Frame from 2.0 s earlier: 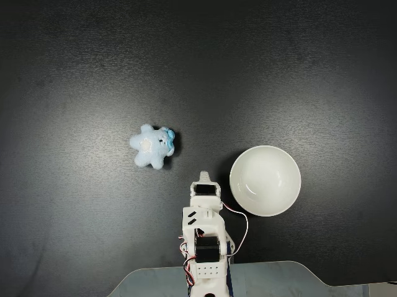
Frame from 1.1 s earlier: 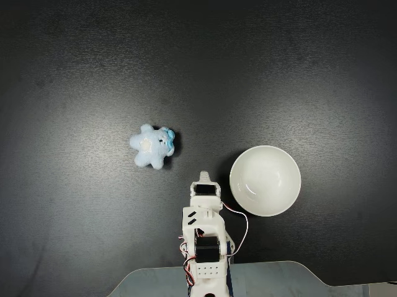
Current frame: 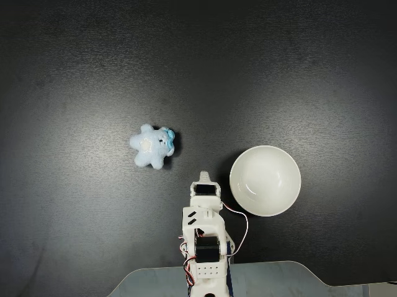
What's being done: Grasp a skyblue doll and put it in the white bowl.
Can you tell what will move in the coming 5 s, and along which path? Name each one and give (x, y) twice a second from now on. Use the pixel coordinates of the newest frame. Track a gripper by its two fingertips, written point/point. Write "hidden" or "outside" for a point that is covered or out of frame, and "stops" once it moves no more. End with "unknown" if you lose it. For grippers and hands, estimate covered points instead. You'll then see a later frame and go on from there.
white robot gripper: (204, 173)/(204, 171) (204, 173)/(204, 171) (204, 172)/(204, 171) (204, 174)/(204, 175) (202, 189)/(202, 192) (200, 236)/(201, 240) (197, 174)/(198, 178) (199, 97)/(200, 99) (201, 126)/(201, 129) (183, 149)/(183, 152) (136, 170)/(137, 174)

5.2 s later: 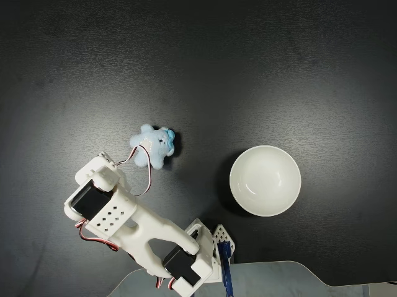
white robot gripper: (120, 178)/(122, 181) (123, 174)/(128, 189) (117, 128)/(141, 176) (120, 124)/(144, 173) (124, 124)/(145, 172) (128, 123)/(147, 171) (131, 123)/(148, 169) (133, 123)/(149, 167) (138, 129)/(151, 165) (143, 136)/(152, 162) (149, 143)/(154, 160)

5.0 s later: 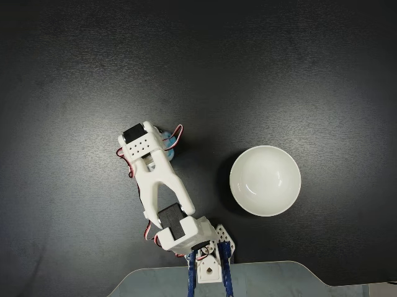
sky-blue plush doll: (153, 149) (148, 142) (169, 128) (220, 133) (277, 155) (276, 167) (274, 178) (280, 181) (284, 180) (281, 177) (277, 175)
white robot gripper: (149, 144)/(154, 160) (145, 135)/(150, 150) (169, 121)/(173, 136) (222, 126)/(223, 140) (282, 147)/(280, 161) (280, 160)/(277, 174) (279, 170)/(275, 185) (284, 174)/(280, 189) (290, 170)/(284, 187) (287, 164)/(283, 184) (281, 160)/(280, 183)

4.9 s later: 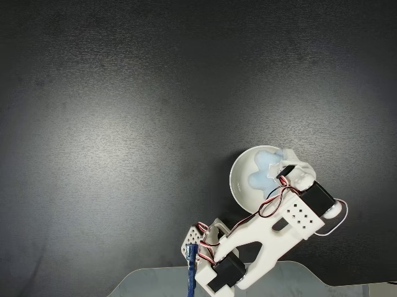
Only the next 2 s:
sky-blue plush doll: (277, 175) (277, 176) (266, 196) (264, 173) (264, 173)
white robot gripper: (281, 161)/(280, 183) (282, 152)/(280, 183) (286, 129)/(280, 183) (300, 110)/(292, 176) (229, 107)/(229, 141)

